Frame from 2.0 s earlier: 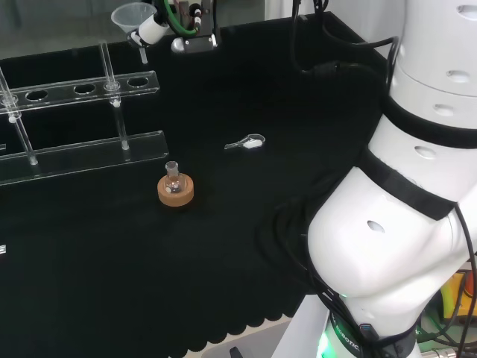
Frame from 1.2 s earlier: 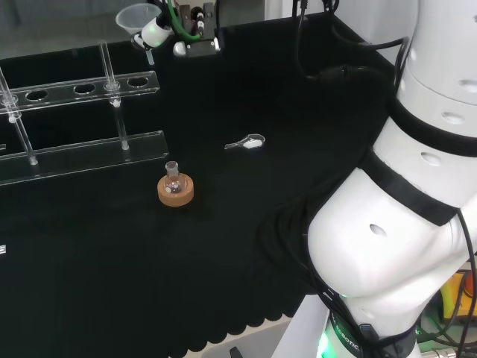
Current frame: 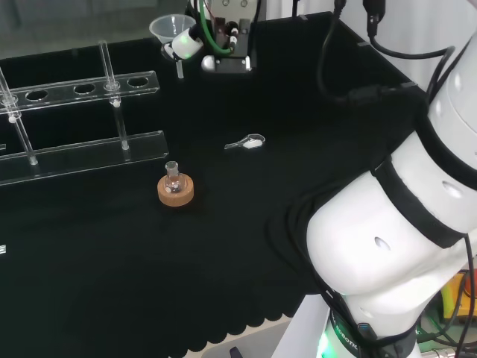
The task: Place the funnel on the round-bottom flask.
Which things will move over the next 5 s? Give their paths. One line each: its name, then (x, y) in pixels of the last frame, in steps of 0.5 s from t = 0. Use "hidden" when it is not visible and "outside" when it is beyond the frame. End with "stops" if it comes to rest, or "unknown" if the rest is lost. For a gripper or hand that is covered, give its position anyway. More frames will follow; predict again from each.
translucent plastic funnel: (174, 37) (181, 51) (178, 67) (177, 78) (177, 88) (177, 102) (170, 111) (166, 117) (165, 120) (164, 124) (165, 124)
robot's hand: (186, 46) (193, 60) (190, 77) (187, 90) (188, 95) (189, 112) (182, 120) (174, 129) (173, 129) (175, 133) (175, 134)

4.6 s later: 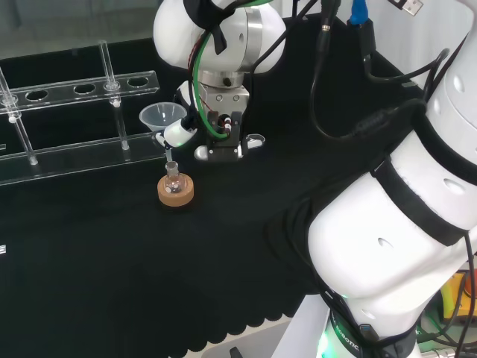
translucent plastic funnel: (164, 125) (165, 124) (167, 124) (165, 126) (170, 128) (170, 130) (169, 131) (169, 133) (169, 136) (169, 139) (169, 142)
robot's hand: (176, 134) (175, 134) (178, 132) (175, 134) (181, 137) (181, 139) (181, 140) (181, 143) (181, 145) (179, 149) (179, 150)

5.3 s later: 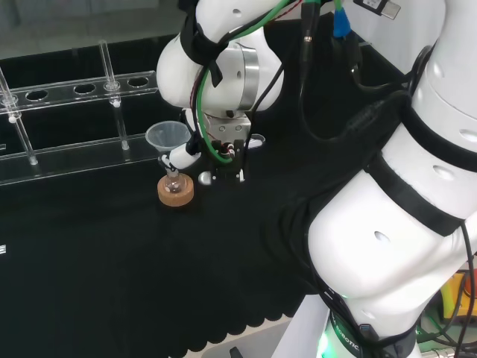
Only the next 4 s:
robot's hand: (181, 152) (180, 160) (180, 160) (181, 157) (176, 155) (171, 151) (157, 137) (155, 133) (155, 125)

